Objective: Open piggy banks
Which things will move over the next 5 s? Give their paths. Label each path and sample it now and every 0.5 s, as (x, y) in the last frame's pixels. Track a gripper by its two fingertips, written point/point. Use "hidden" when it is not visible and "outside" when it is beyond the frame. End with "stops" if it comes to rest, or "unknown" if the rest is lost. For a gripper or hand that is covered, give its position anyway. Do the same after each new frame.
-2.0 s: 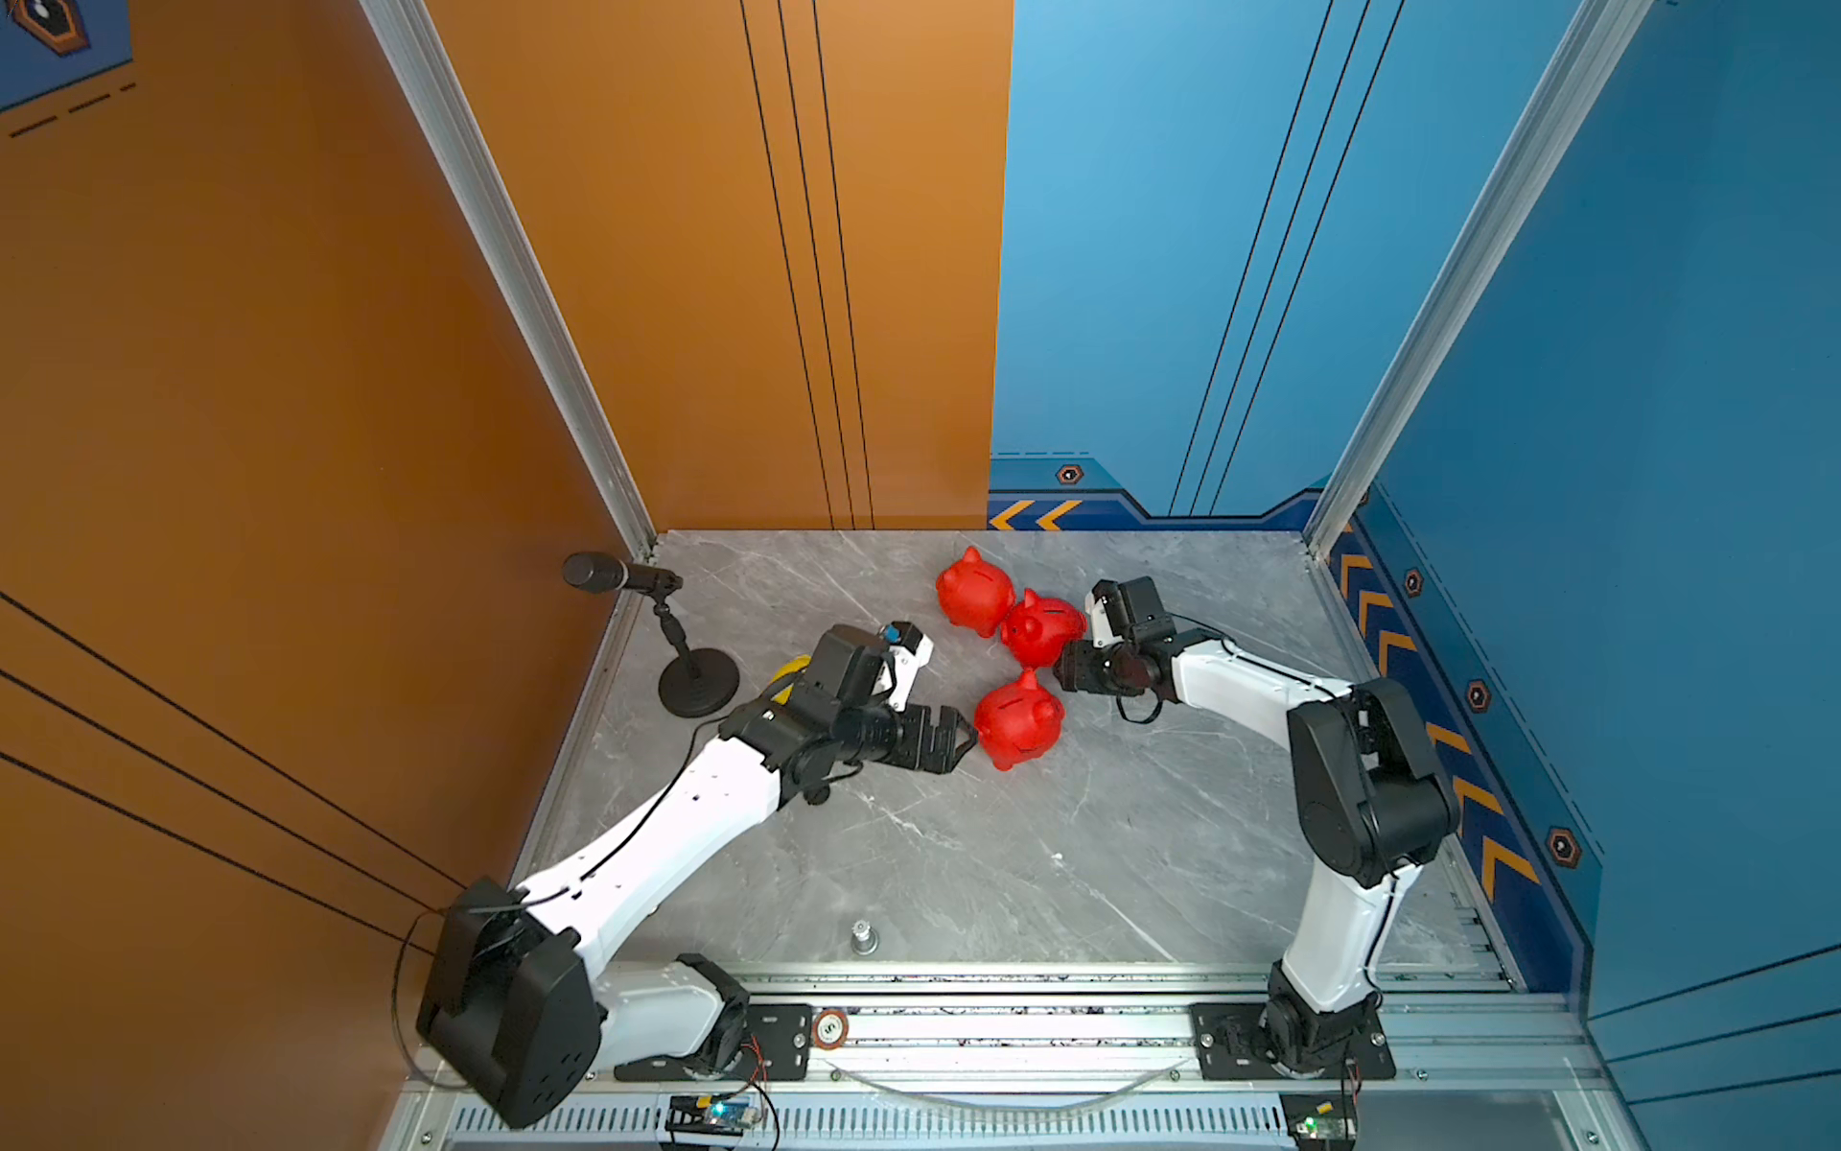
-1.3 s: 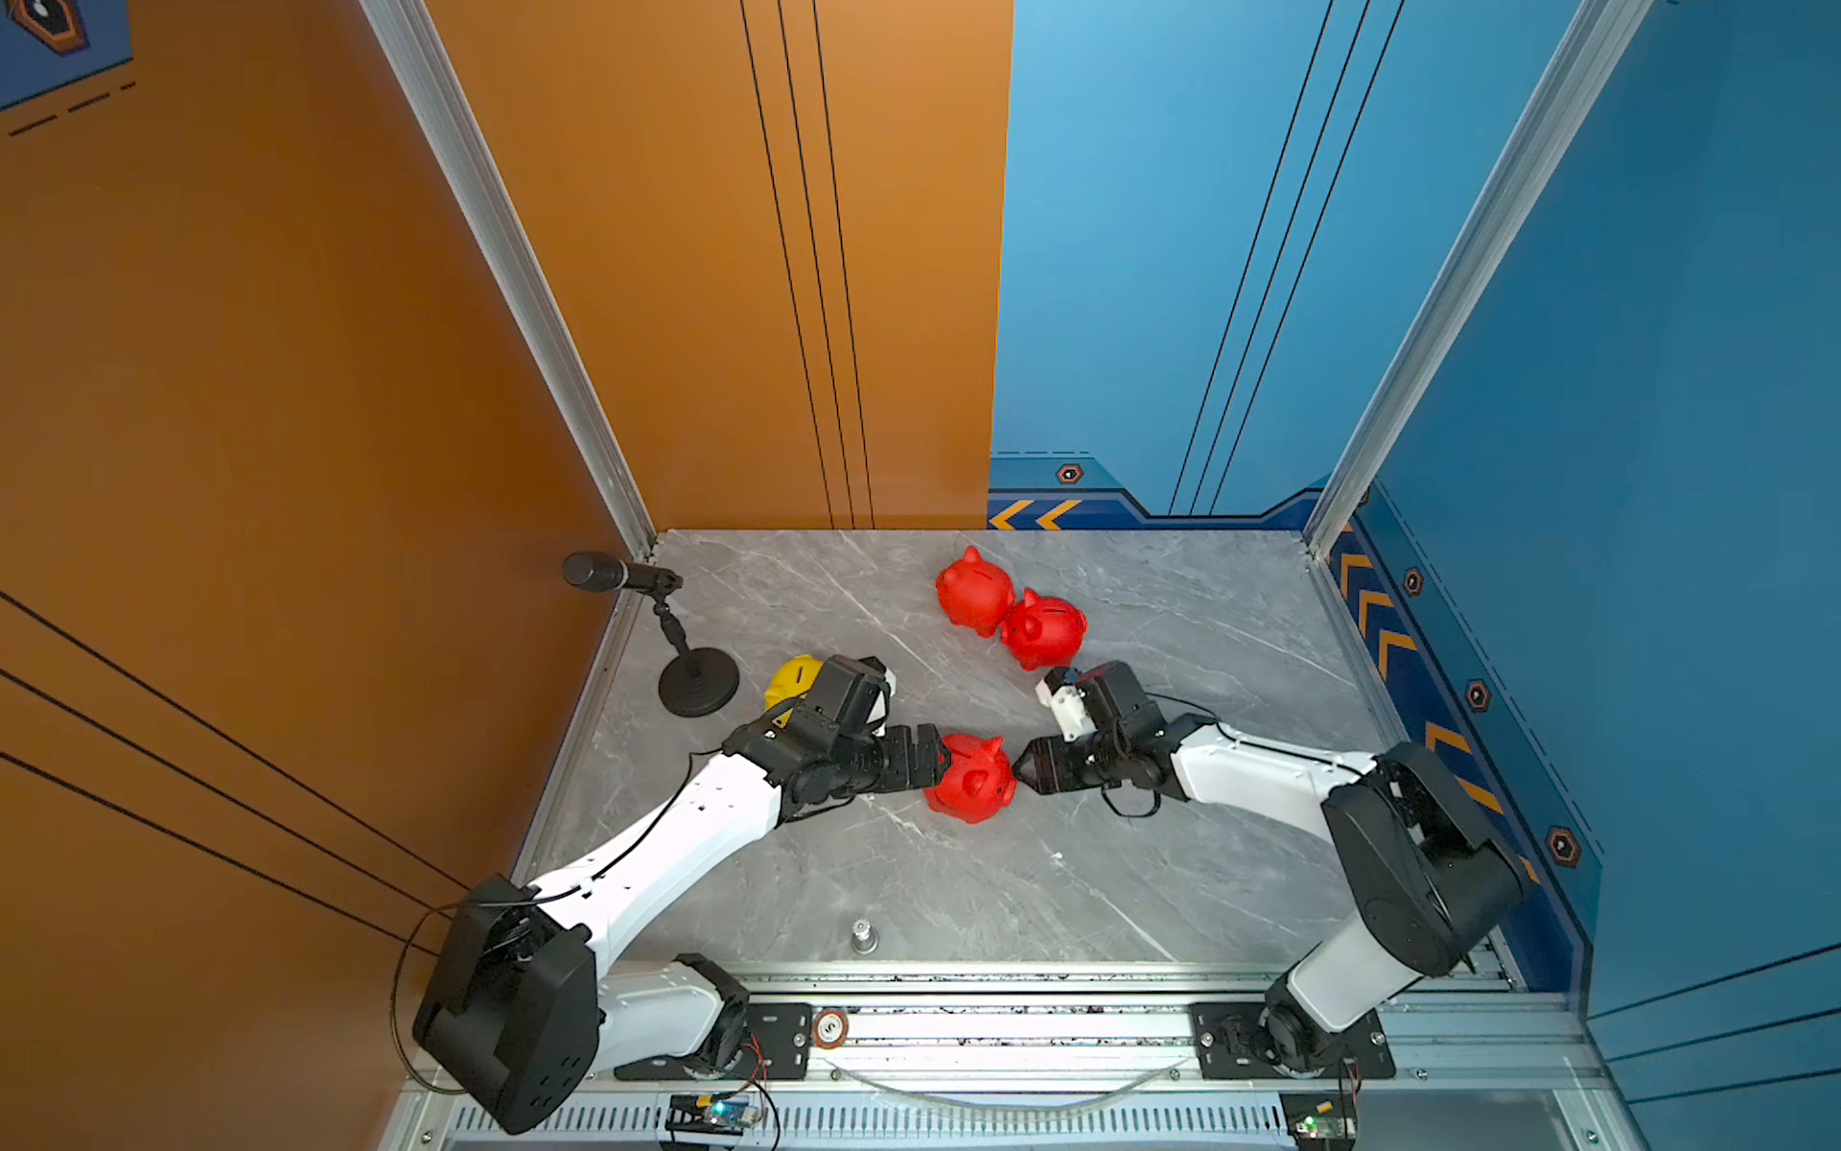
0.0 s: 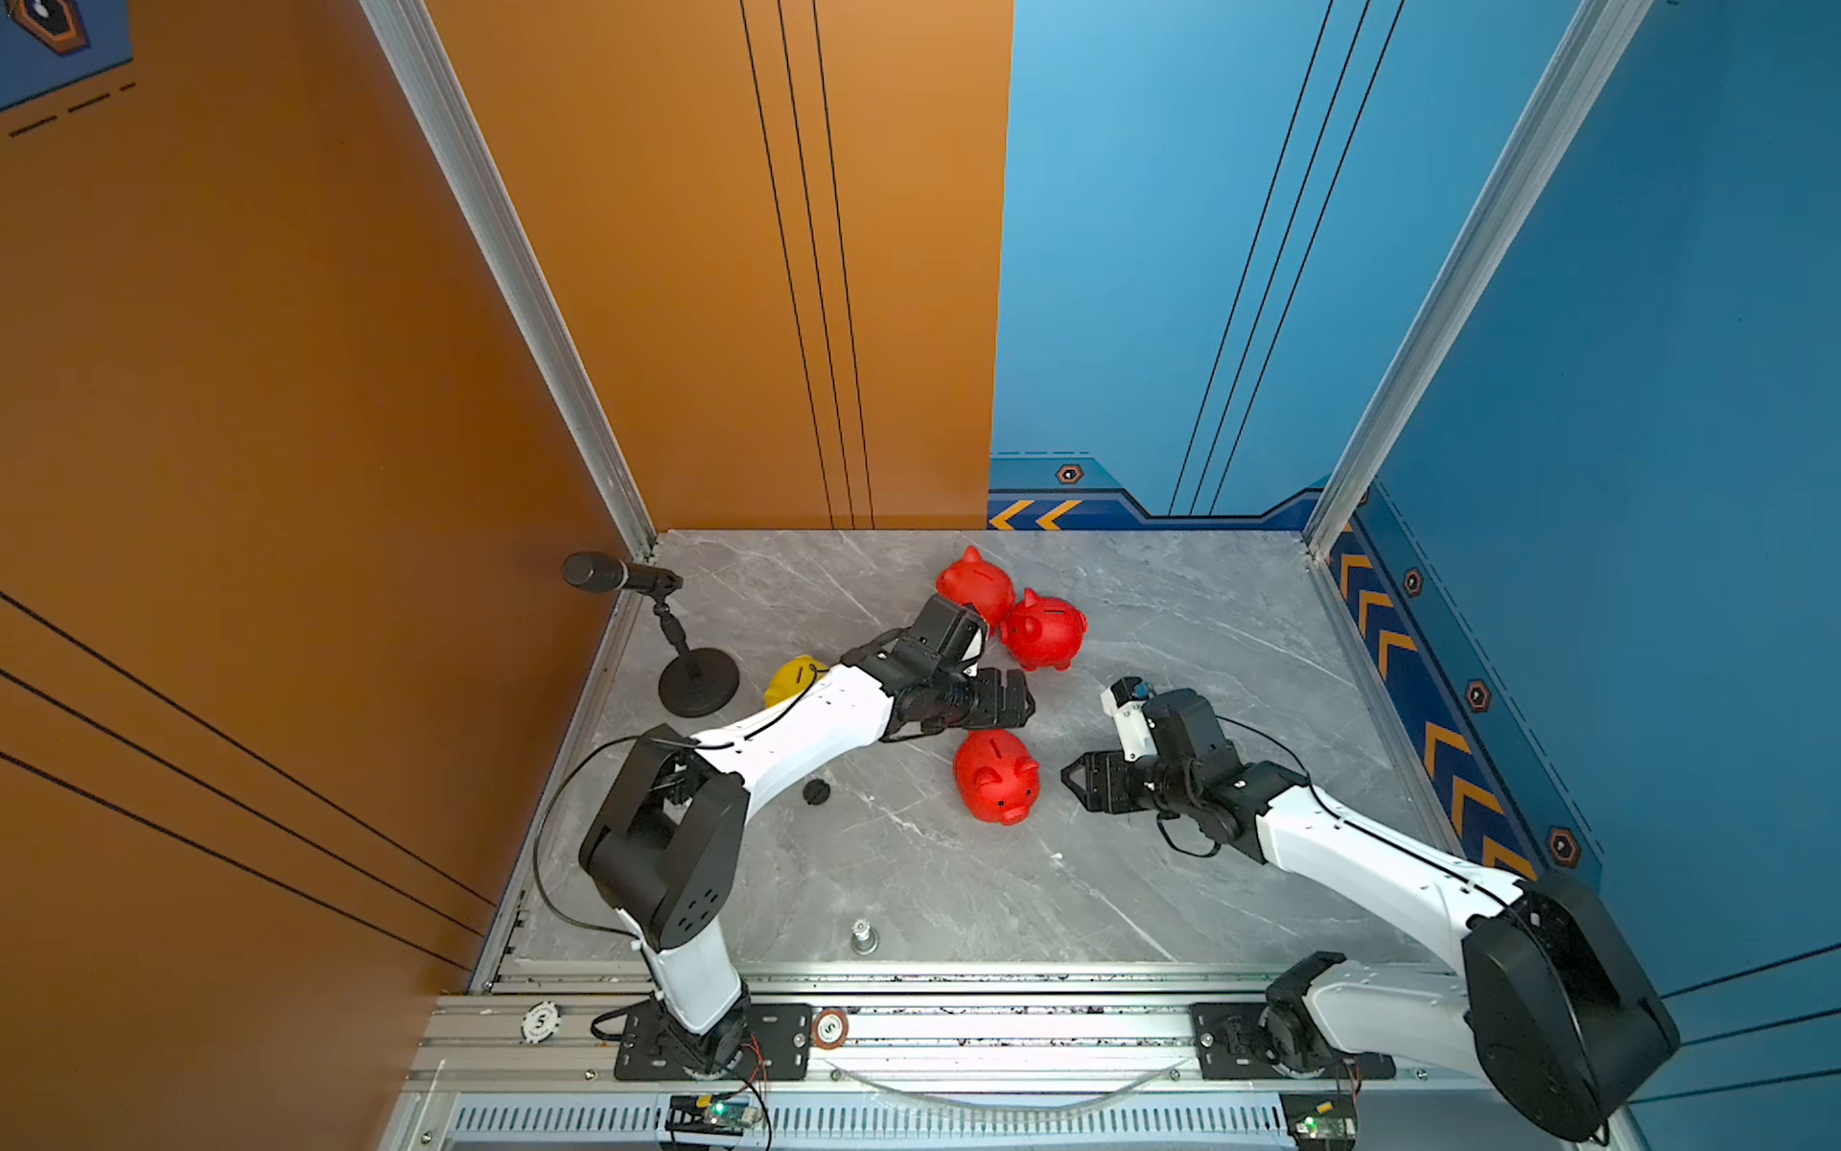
red piggy bank: (995, 774) (980, 778) (951, 780) (946, 779) (947, 777) (962, 777) (948, 770) (927, 761) stops
robot's left gripper: (970, 712)/(1034, 707) (915, 752)/(986, 755) (910, 754)/(984, 766) (917, 763)/(991, 784) (921, 758)/(976, 774) (951, 755)/(1010, 771) (919, 764)/(993, 785) (860, 761)/(935, 774) (872, 744)/(946, 754) (882, 753)/(954, 762) (894, 743)/(954, 749)
robot's right gripper: (1064, 776)/(1104, 772) (1015, 792)/(1054, 783) (1008, 780)/(1054, 769) (1048, 756)/(1104, 749) (1051, 759)/(1106, 752) (1066, 748)/(1122, 744) (1066, 750)/(1123, 746) (1060, 756)/(1117, 751) (1050, 756)/(1106, 750) stops

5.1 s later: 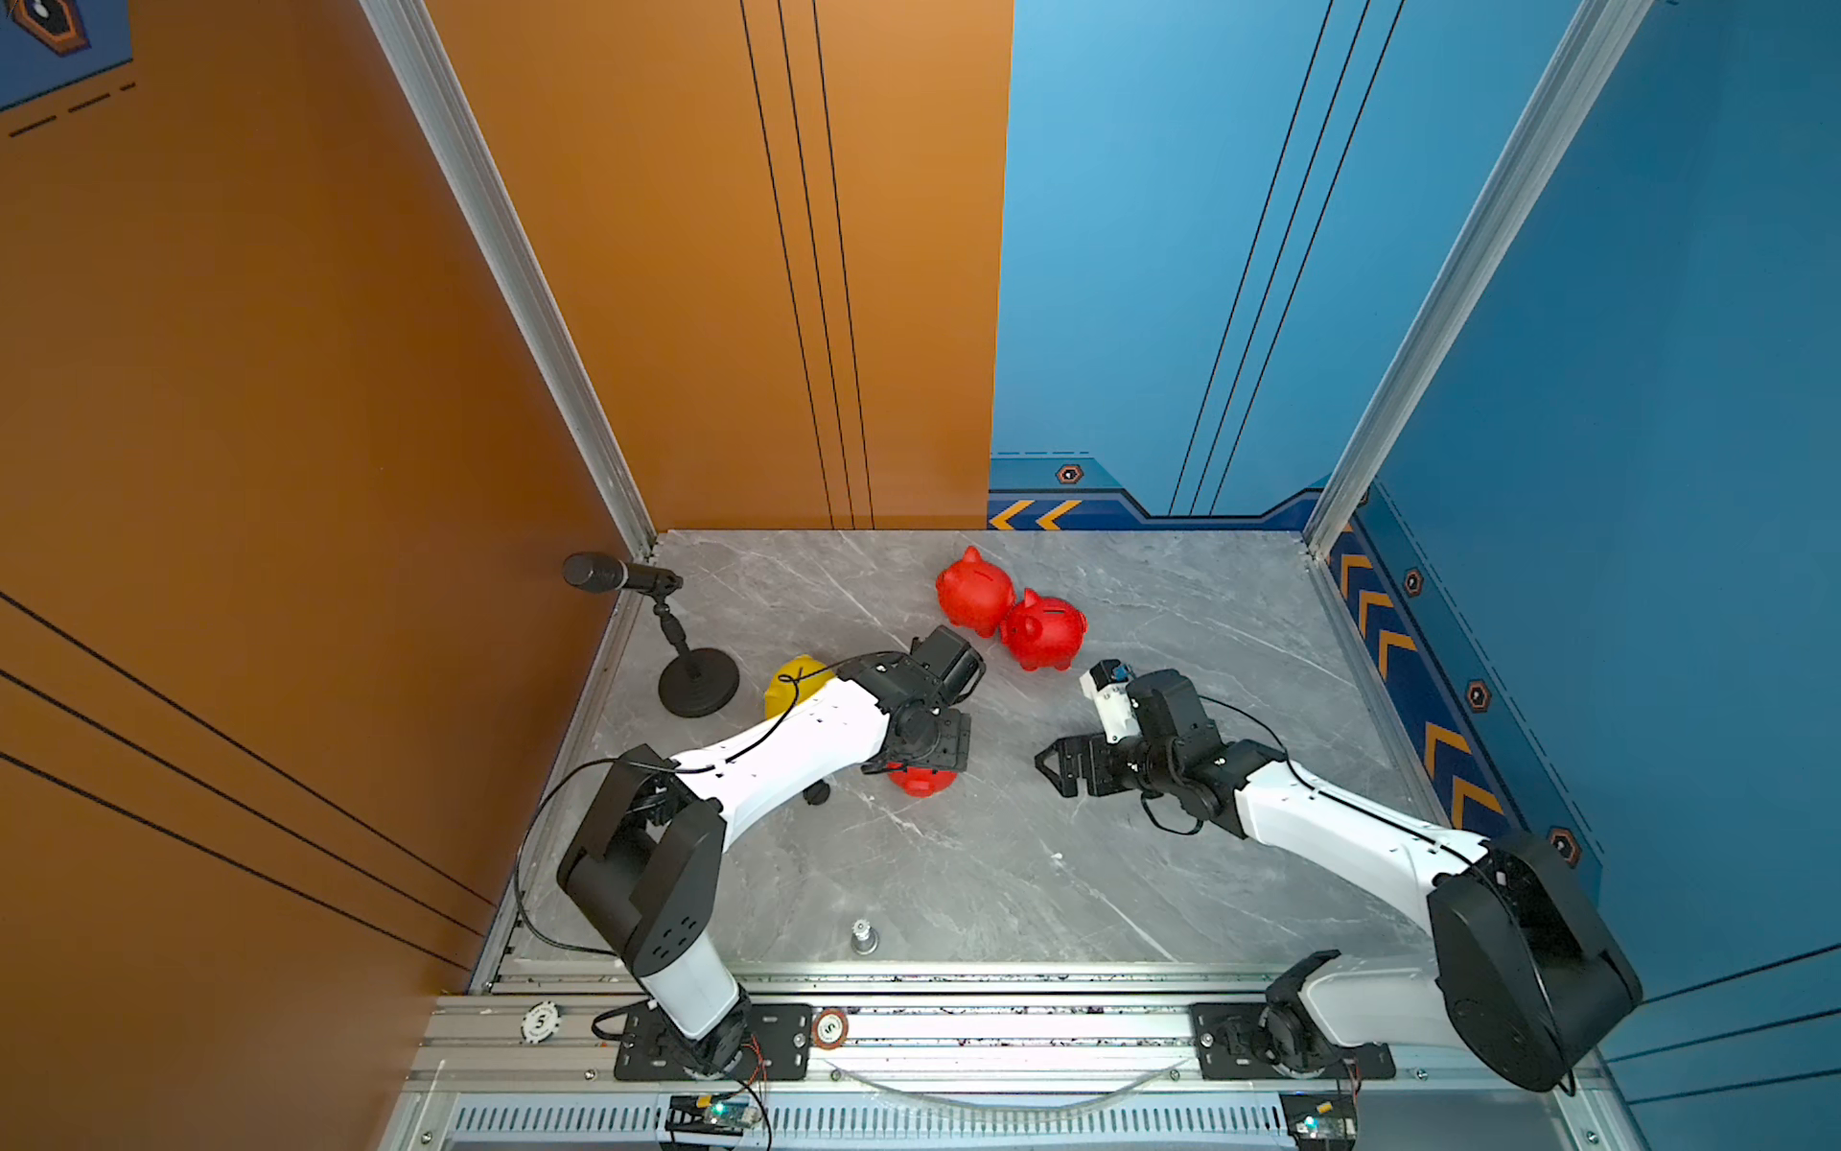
red piggy bank: (923, 751) (992, 780) (998, 779) (985, 776) (982, 773) (975, 771) (975, 772) (975, 774) (969, 771) stops
robot's left gripper: (894, 744)/(955, 750) (963, 782)/(1015, 778) (940, 787)/(993, 771) (926, 788)/(980, 772) (928, 776)/(981, 763) (913, 737)/(971, 734) (948, 739)/(1009, 746) (948, 740)/(1008, 749) (938, 739)/(990, 737) stops
robot's right gripper: (1038, 761)/(1095, 752) (1063, 731)/(1120, 726) (1056, 738)/(1112, 730) (1021, 787)/(1079, 775) (1010, 796)/(1068, 779) (1025, 786)/(1084, 772) (1023, 787)/(1082, 772) (1025, 781)/(1083, 768) (1026, 779)/(1064, 768) (1018, 776)/(1045, 779) (1024, 782)/(1043, 783)

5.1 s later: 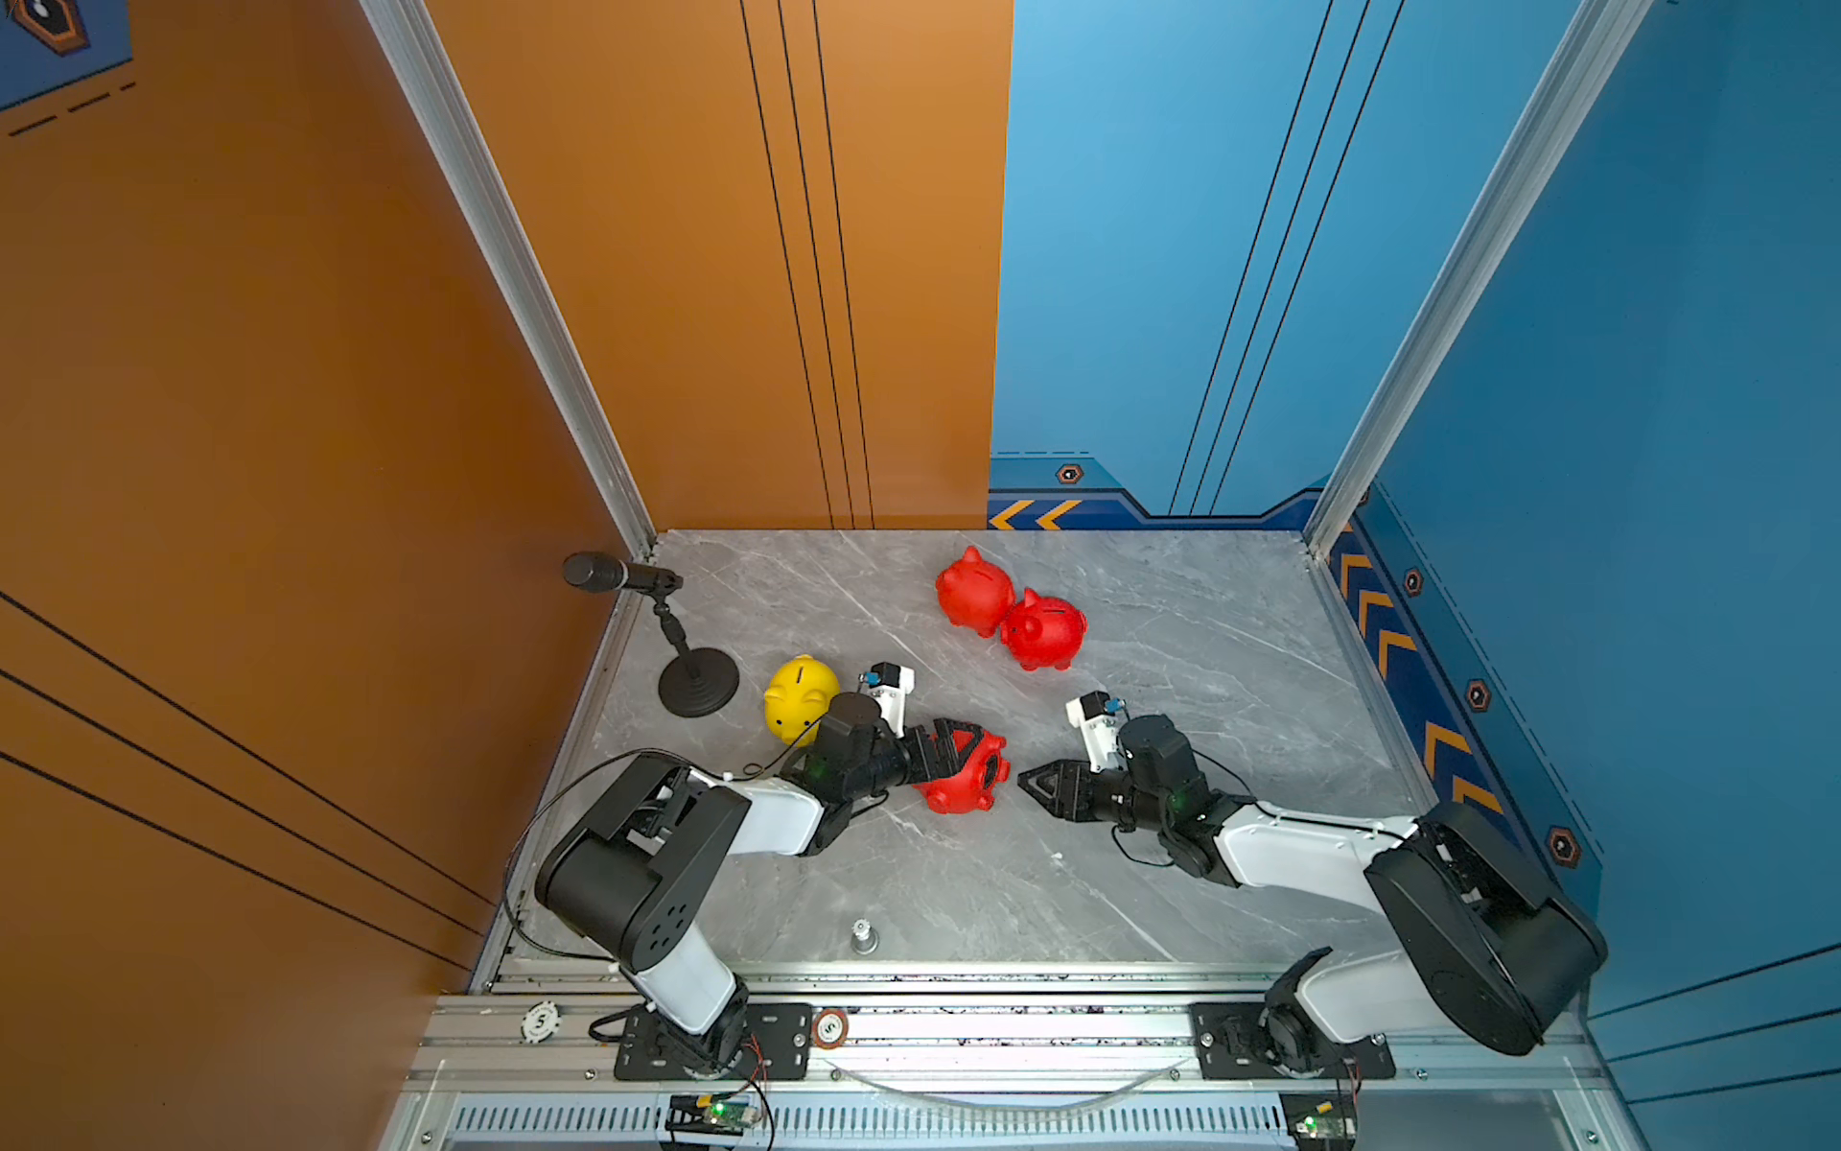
robot's right gripper: (1020, 780)/(1038, 781) (1001, 782)/(1013, 782) (988, 784)/(998, 785) (982, 779)/(991, 780) (982, 778)/(989, 779) (978, 779)/(990, 779) (979, 776)/(992, 777) (988, 760)/(996, 763) (983, 758)/(989, 762) stops

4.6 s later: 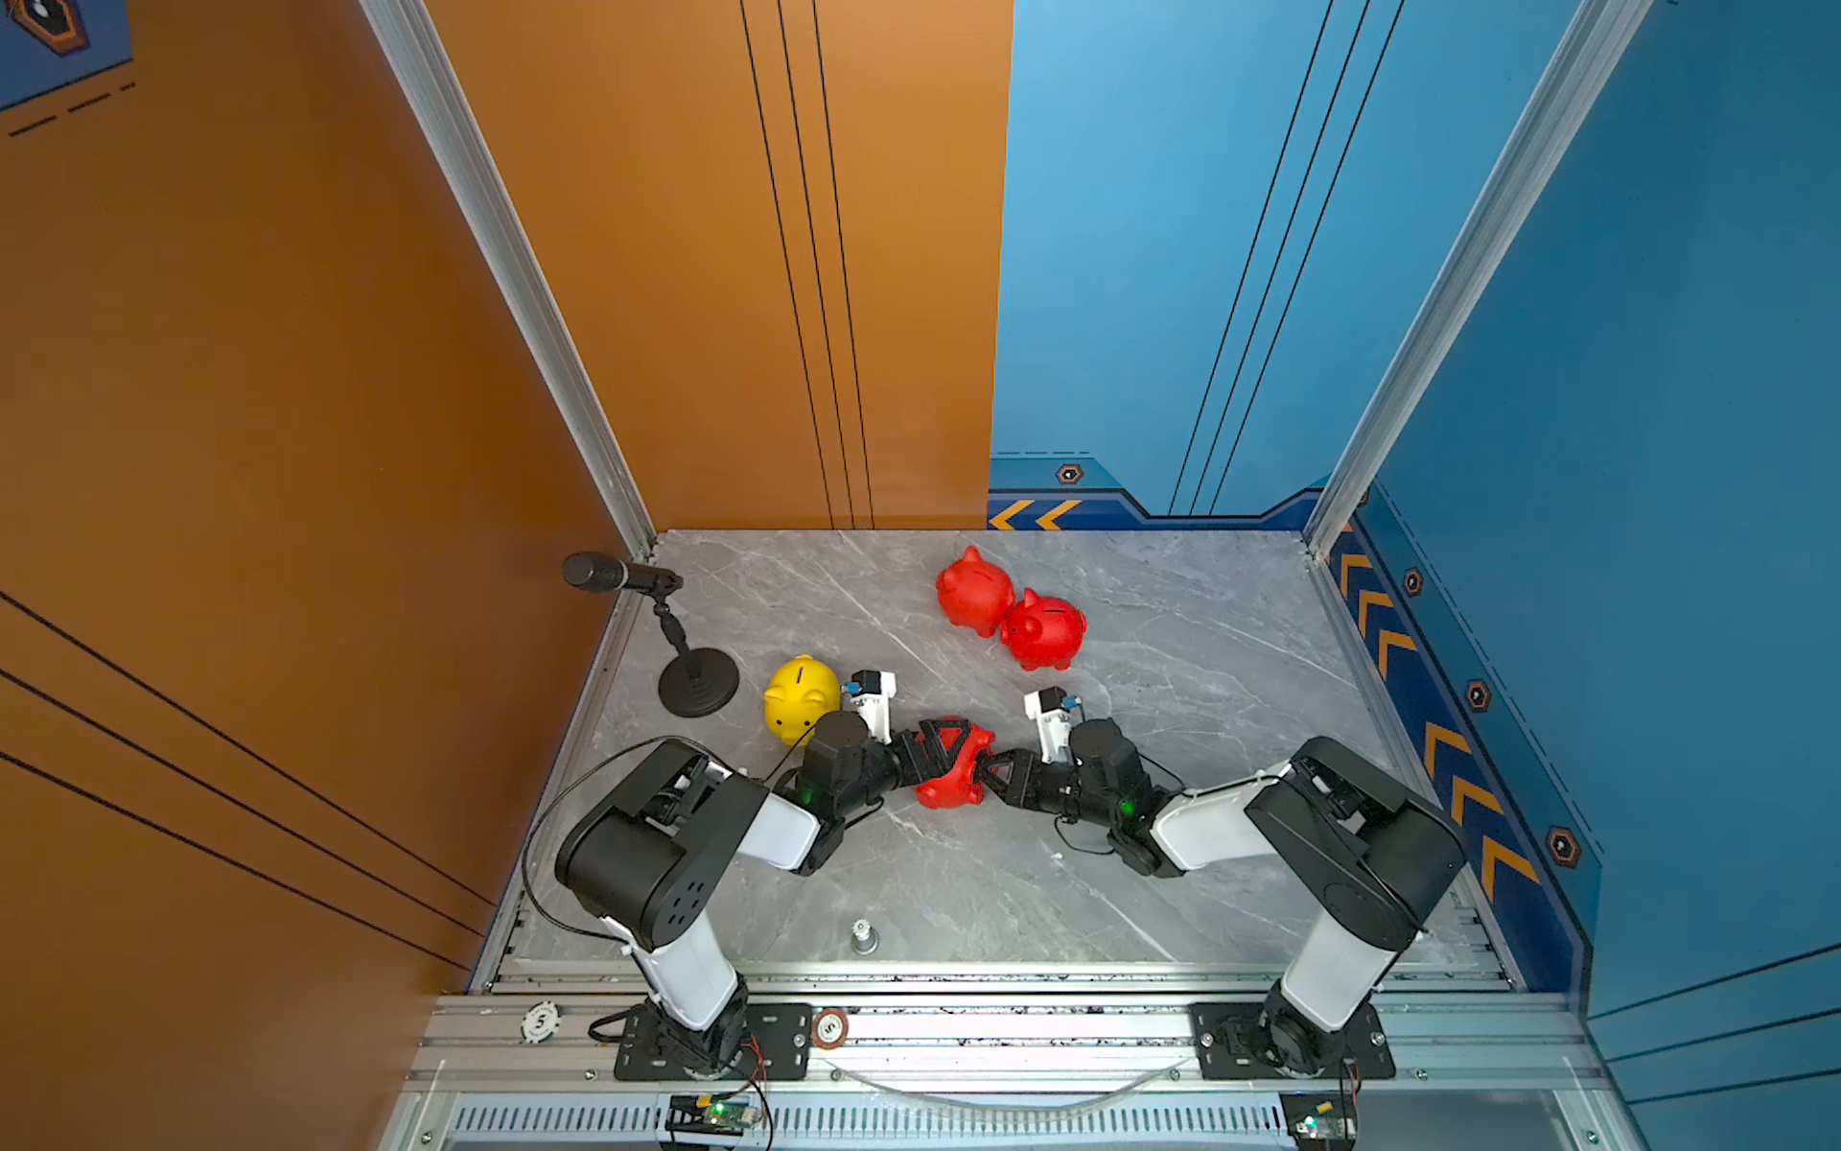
robot's right gripper: (972, 767)/(980, 769) (970, 761)/(978, 763) (968, 755)/(970, 756) (957, 754)/(959, 753) (957, 760)/(959, 758) (964, 767)/(966, 765) (957, 816)/(958, 813) (1004, 792)/(1013, 781) (983, 785)/(995, 771) (973, 764)/(984, 753) (969, 761)/(976, 754)

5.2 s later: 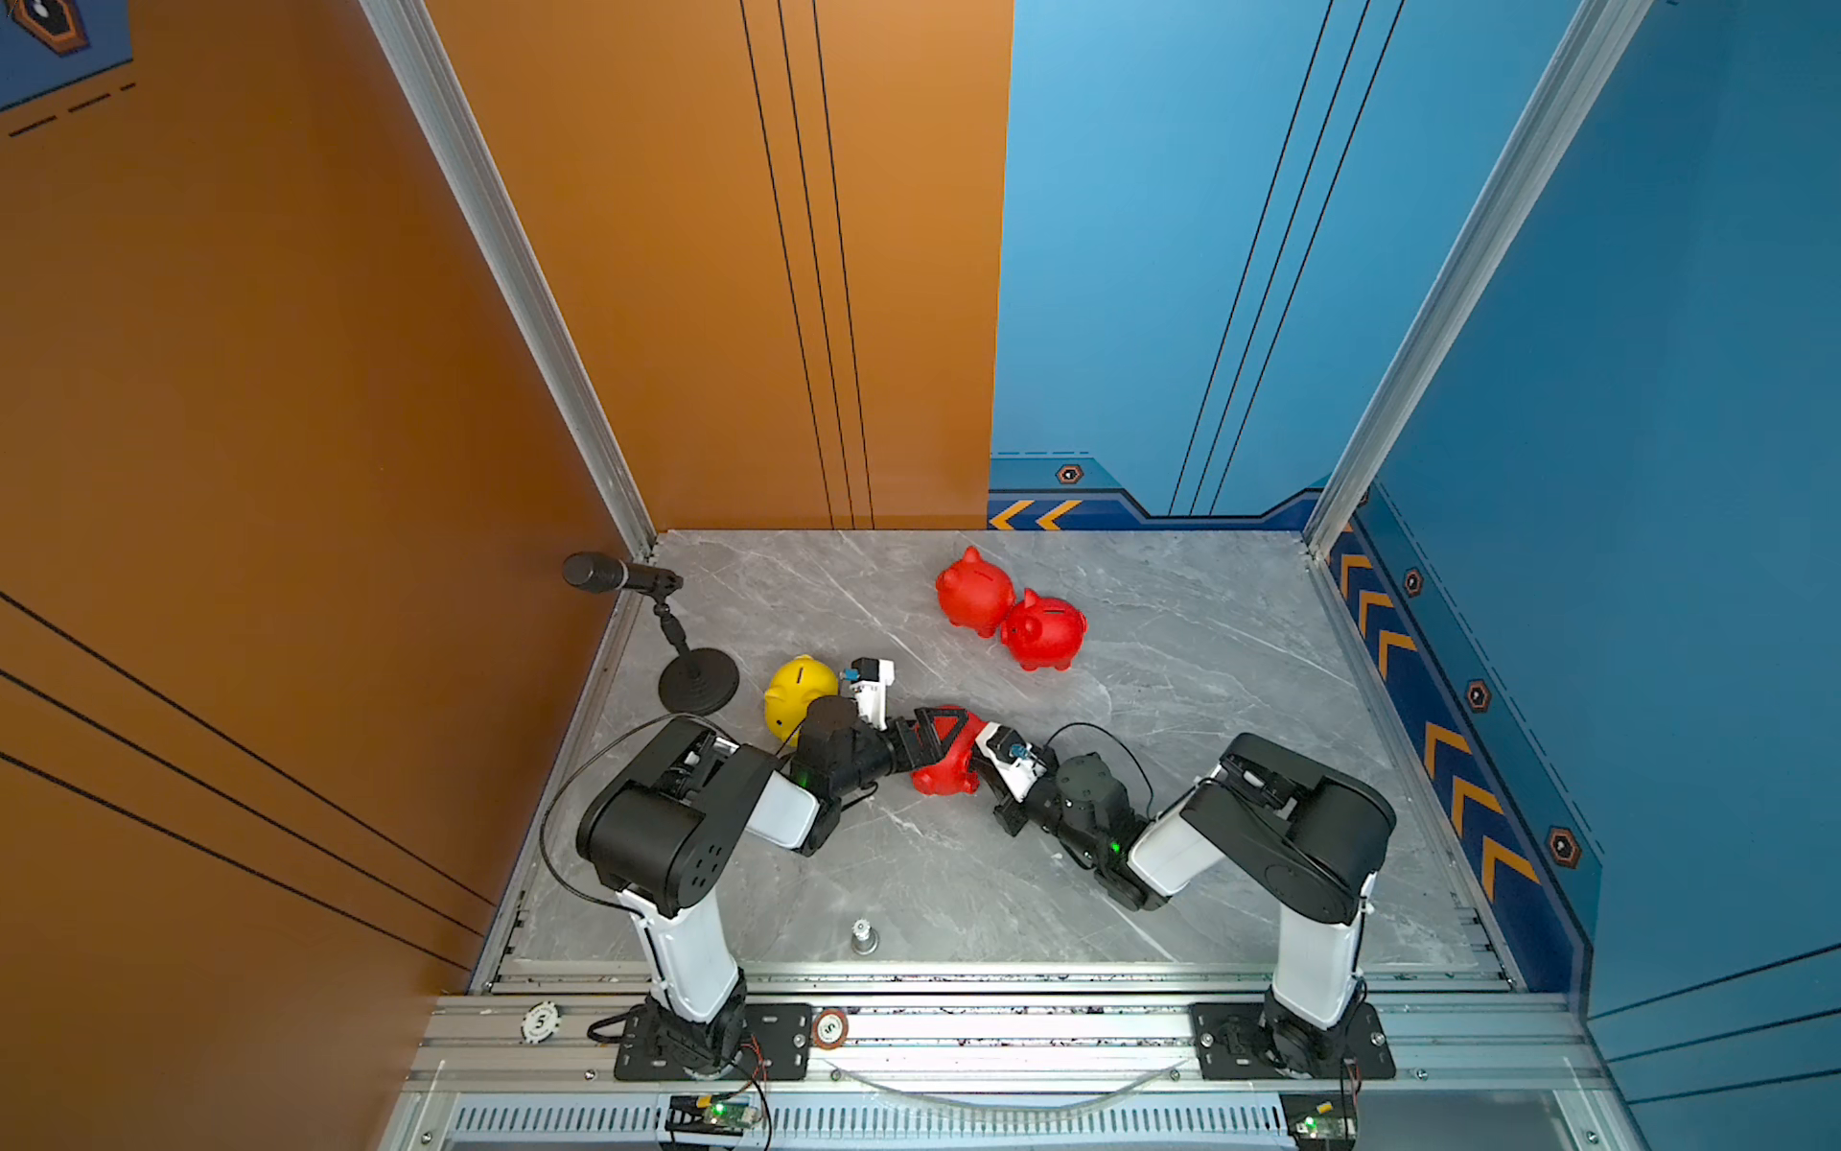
robot's right gripper: (969, 759)/(975, 752) (967, 748)/(968, 746) (967, 754)/(968, 752) (971, 761)/(972, 759) (975, 764)/(976, 762) (975, 782)/(976, 780) (1003, 793)/(1005, 791) (989, 777)/(996, 769) (974, 774)/(984, 762) stops

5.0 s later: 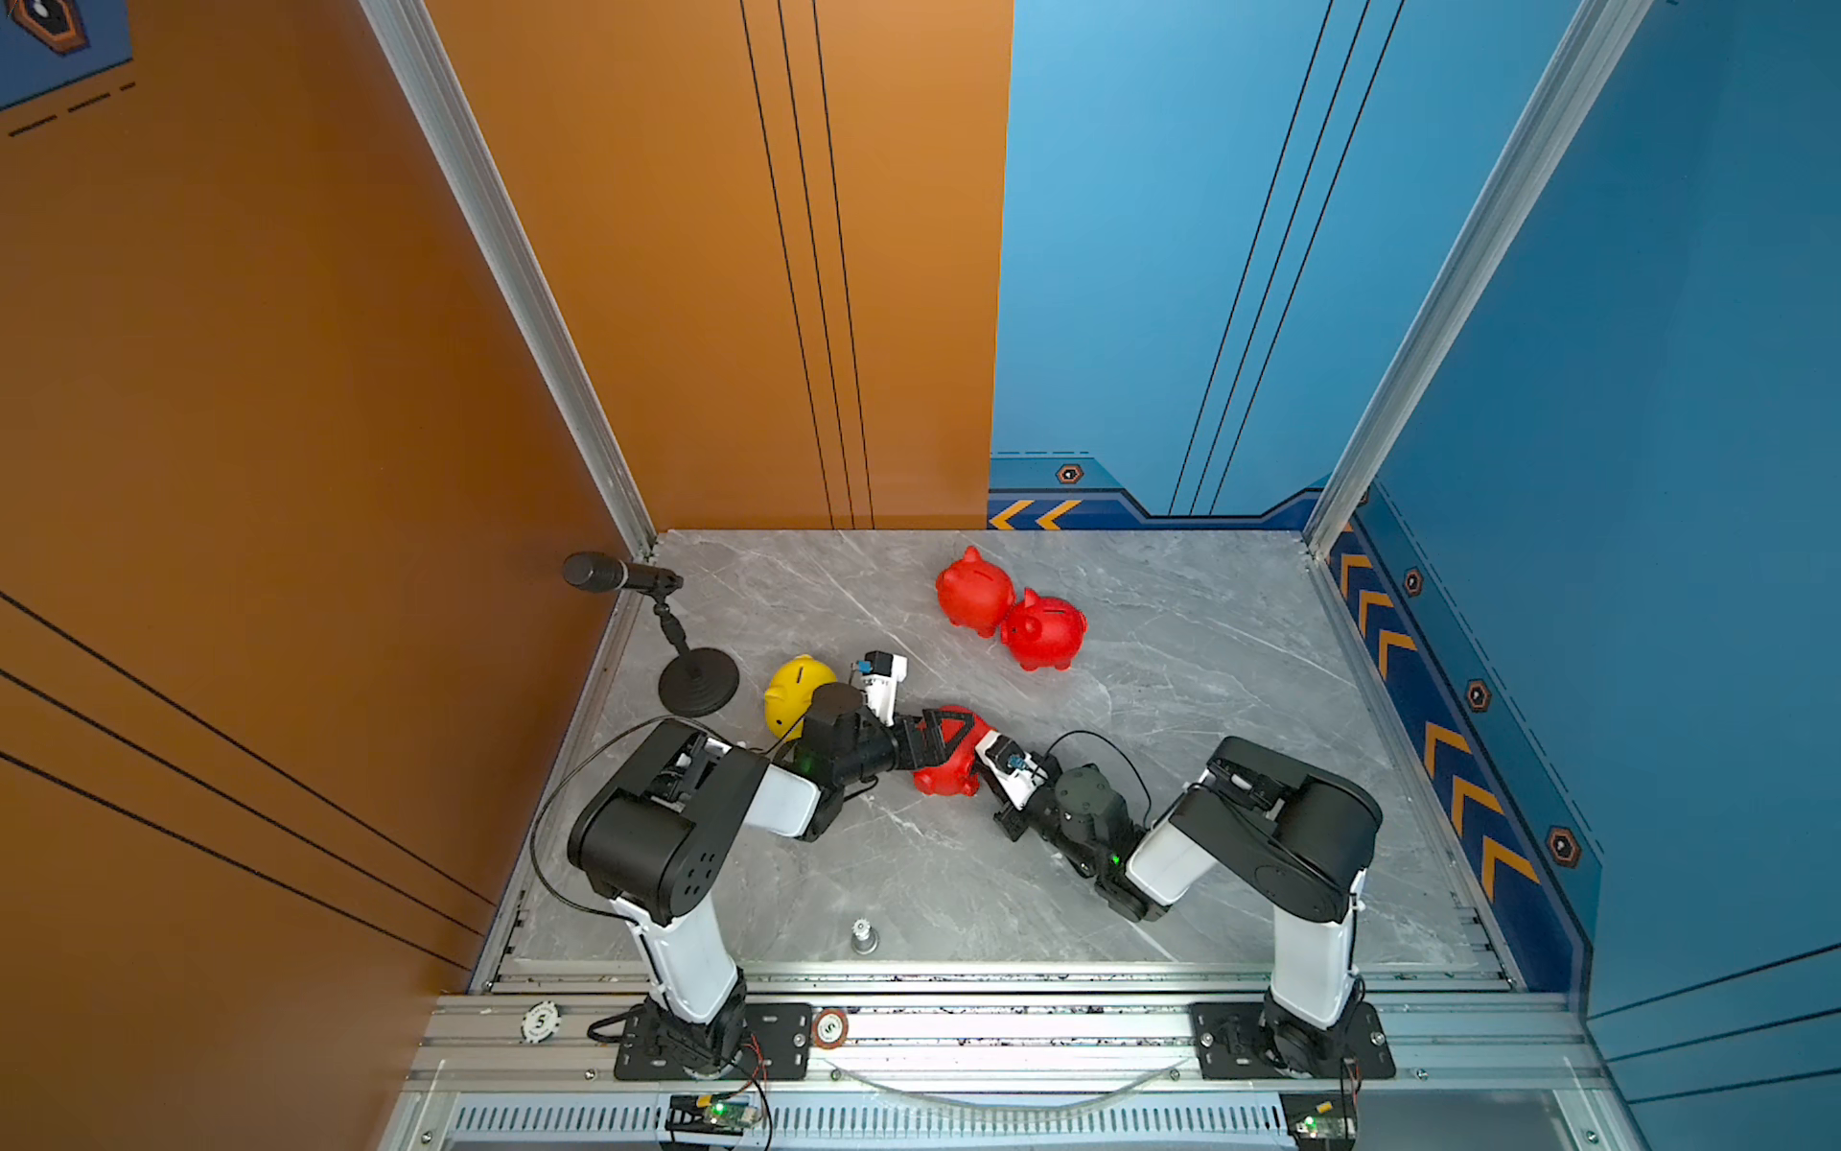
red piggy bank: (949, 751) (946, 748) (947, 745) (950, 746) (954, 750) (961, 757) (961, 757) (961, 765) (957, 774) (953, 783) (949, 791)
robot's left gripper: (931, 735)/(972, 731) (926, 730)/(968, 726) (925, 730)/(967, 726) (927, 729)/(969, 729) (931, 731)/(973, 733) (939, 738)/(980, 740) (939, 738)/(979, 738) (940, 743)/(981, 739) (936, 767)/(978, 756) (901, 752)/(944, 737) (862, 766)/(908, 749)
robot's right gripper: (973, 763)/(980, 753) (969, 755)/(970, 753) (968, 756)/(969, 754) (970, 761)/(972, 759) (976, 764)/(977, 762) (984, 786)/(985, 784) (1030, 761)/(1033, 759) (1013, 744)/(1040, 723) (1010, 763)/(1050, 764) (955, 784)/(1002, 789) (934, 763)/(989, 772)

